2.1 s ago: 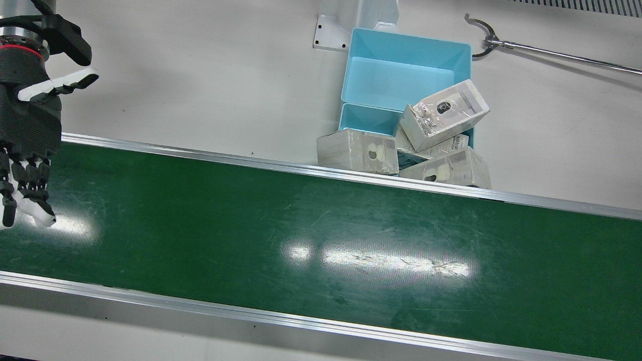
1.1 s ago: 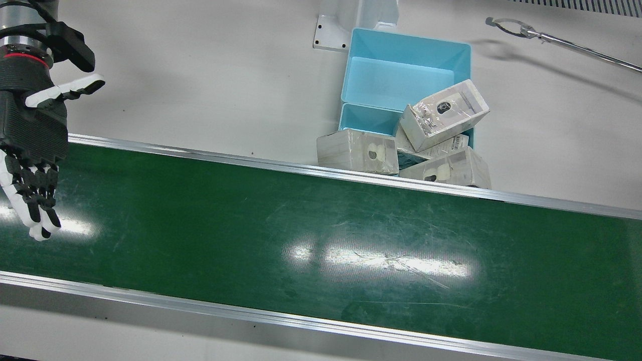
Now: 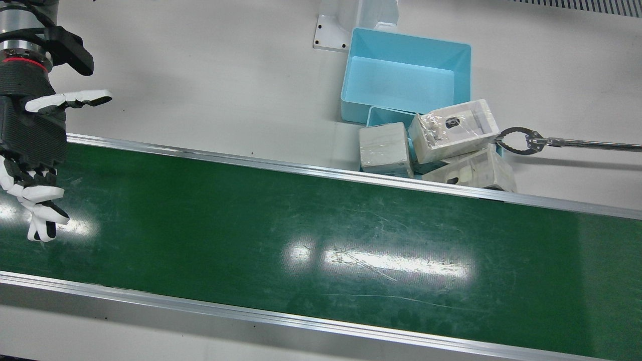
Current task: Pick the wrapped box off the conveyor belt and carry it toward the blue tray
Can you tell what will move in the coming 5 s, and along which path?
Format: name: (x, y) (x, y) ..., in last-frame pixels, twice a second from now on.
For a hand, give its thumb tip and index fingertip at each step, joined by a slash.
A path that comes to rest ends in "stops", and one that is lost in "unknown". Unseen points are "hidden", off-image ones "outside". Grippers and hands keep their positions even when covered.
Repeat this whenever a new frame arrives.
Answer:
plastic-wrapped white box: hidden hidden hidden hidden (638, 288) (628, 283) (618, 279) (605, 274) (588, 270) (571, 266) (554, 262)
blue plastic tray: (406, 81) (406, 81) (406, 81) (406, 81) (406, 81) (408, 111) (410, 141) (410, 148) stops
blue plastic tray: (433, 153) (511, 124) (588, 95) (605, 88) (605, 88) (605, 88) (605, 88) (605, 88) hidden hidden hidden
plastic-wrapped printed box: (454, 130) (531, 91) (607, 51) (624, 42) (624, 42) (624, 42) (624, 42) (624, 42) hidden hidden hidden
plastic-wrapped printed box: (386, 152) (481, 114) (575, 76) (596, 68) (596, 68) (596, 68) (596, 68) (596, 68) hidden hidden hidden
plastic-wrapped printed box: (471, 174) (544, 140) (616, 106) (632, 98) (632, 98) (632, 98) (632, 98) (632, 98) hidden hidden hidden
plastic-wrapped printed box: (453, 149) (529, 119) (604, 89) (620, 82) (620, 82) (620, 82) (620, 82) (620, 82) hidden hidden hidden
metal reacher tool: (566, 143) hidden hidden hidden (528, 116) (534, 143) (540, 172) (554, 192) (562, 201) stops
five-fingered robot hand: (110, 97)/(63, 193) (107, 89)/(64, 206) (103, 80)/(65, 220) (102, 78)/(67, 221) (102, 78)/(69, 220) (106, 80)/(76, 214) (110, 83)/(83, 209) (113, 81)/(87, 208) (128, 88)/(103, 216) (152, 101)/(131, 232) (177, 115)/(159, 247)

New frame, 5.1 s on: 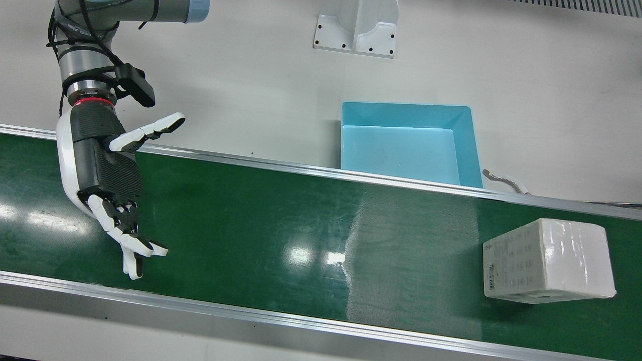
plastic-wrapped white box: (549, 261) (518, 256) (489, 252) (465, 249) (442, 246) (421, 243) (399, 239) (380, 233) (363, 225) (345, 217) (366, 172)
blue plastic tray: hidden hidden hidden (609, 95) (609, 95) (609, 95) (609, 95) (587, 90) (558, 84) (529, 78) (502, 77)
metal reacher tool: (562, 202) (562, 203) (562, 204) (562, 204) (566, 204) (571, 204) (576, 204) (571, 170) (564, 123) (556, 76) (559, 57)
five-fingered robot hand: (184, 118)/(167, 252) (191, 121)/(176, 252) (200, 123)/(187, 252) (212, 121)/(202, 255) (236, 130)/(224, 262) (262, 143)/(249, 270) (289, 156)/(273, 279) (305, 165)/(297, 272) (316, 173)/(321, 261) (328, 180)/(344, 249) (356, 132)/(366, 204)

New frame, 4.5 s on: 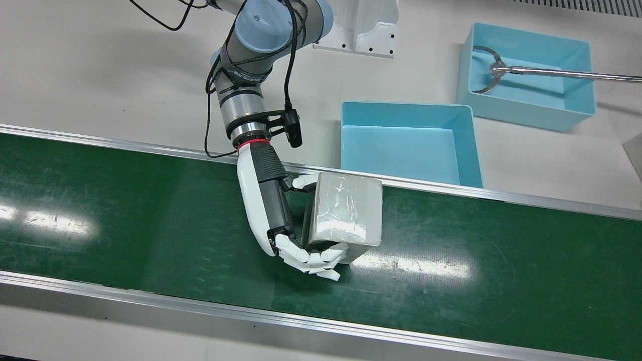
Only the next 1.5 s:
plastic-wrapped white box: (344, 217) (368, 169) (392, 122) (406, 92)
blue plastic tray: (527, 77) (500, 77) (474, 77) (457, 77)
metal reacher tool: (556, 73) (559, 56) (562, 39) (564, 28)
five-fingered robot hand: (329, 180)/(346, 249) (358, 129)/(368, 200) (387, 77)/(390, 152) (405, 45)/(403, 122)

